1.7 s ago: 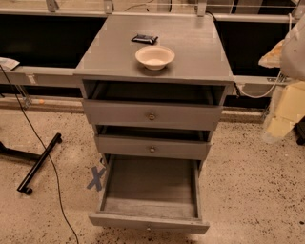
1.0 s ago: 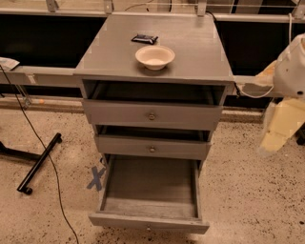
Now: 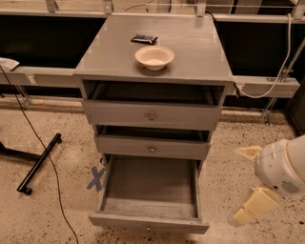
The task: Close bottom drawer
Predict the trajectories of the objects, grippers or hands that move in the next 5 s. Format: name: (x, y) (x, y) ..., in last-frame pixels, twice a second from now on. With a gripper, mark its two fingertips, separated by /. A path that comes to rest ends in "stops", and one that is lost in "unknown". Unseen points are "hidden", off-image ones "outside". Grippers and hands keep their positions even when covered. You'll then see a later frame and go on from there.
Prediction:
robot gripper: (235, 152)/(232, 224) (231, 152)/(230, 219) (227, 161)/(228, 217) (224, 174)/(227, 218) (220, 187)/(225, 219) (212, 207)/(217, 236) (205, 222)/(209, 242) (197, 232)/(202, 242) (189, 236)/(195, 242) (180, 242)/(185, 242) (178, 242)/(181, 242)

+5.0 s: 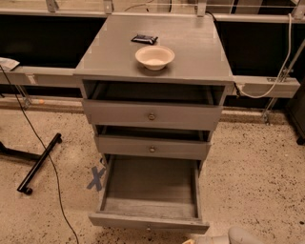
gray wooden drawer: (151, 192) (151, 192) (151, 192) (151, 192) (151, 192) (151, 192) (151, 191) (151, 190) (151, 186) (151, 181) (152, 175)
robot gripper: (178, 242)/(181, 242) (170, 242)/(172, 242) (168, 242)/(169, 242) (168, 238)/(168, 240) (170, 232)/(169, 234) (172, 226)/(171, 229) (174, 225)/(173, 228) (175, 224)/(175, 227) (173, 220)/(172, 223) (168, 214)/(167, 217) (161, 205)/(161, 208)

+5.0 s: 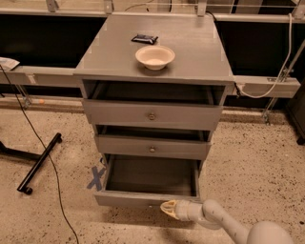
gray wooden drawer: (152, 175) (152, 171) (152, 167) (152, 164) (152, 160) (153, 158) (153, 157) (153, 156) (153, 156) (153, 154) (153, 153)
robot gripper: (161, 205)/(161, 208) (160, 197)/(160, 200) (161, 192)/(160, 194) (161, 187)/(161, 189) (162, 182)/(162, 184) (161, 179)/(160, 181) (159, 177)/(159, 179) (159, 176)/(158, 178) (160, 176)/(160, 178) (159, 174)/(158, 176) (157, 172)/(157, 174)

